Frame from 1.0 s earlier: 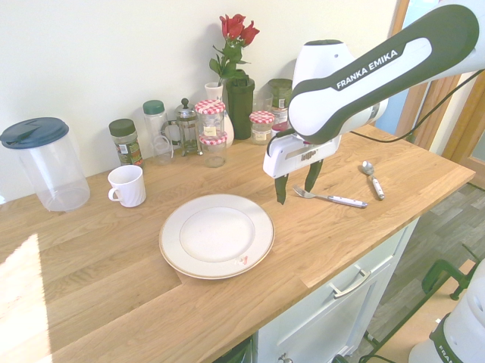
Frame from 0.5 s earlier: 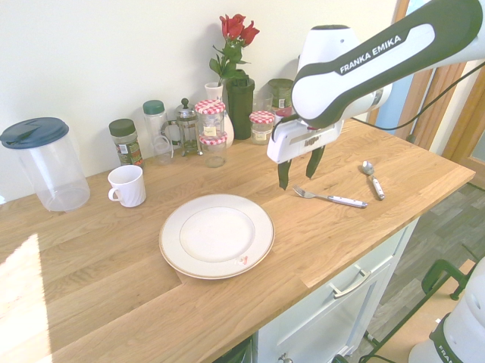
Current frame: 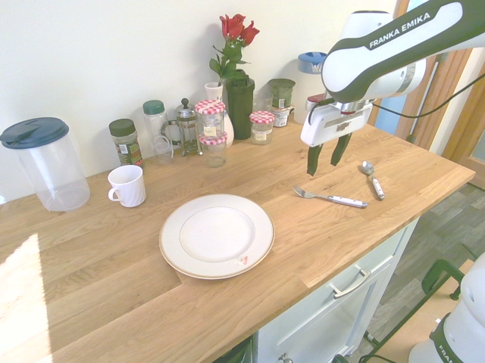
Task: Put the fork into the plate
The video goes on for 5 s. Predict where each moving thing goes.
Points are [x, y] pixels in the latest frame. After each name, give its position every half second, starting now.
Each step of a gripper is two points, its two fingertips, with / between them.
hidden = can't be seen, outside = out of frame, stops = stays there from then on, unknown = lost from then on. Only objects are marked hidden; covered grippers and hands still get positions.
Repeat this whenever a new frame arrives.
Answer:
fork with white handle: [331, 198] [331, 198] [331, 198] [331, 198] [331, 198] [332, 197] [333, 196] [332, 194] [321, 188] [290, 189] [246, 201]
gripper: [334, 161]/[313, 170] [351, 176]/[337, 187] [354, 182]/[343, 196] [355, 186]/[345, 201] [352, 186]/[344, 202] [351, 190]/[344, 204] [351, 194]/[348, 202] [351, 197]/[350, 199] [339, 193]/[338, 194] [308, 174]/[307, 176] [258, 191]/[256, 193]

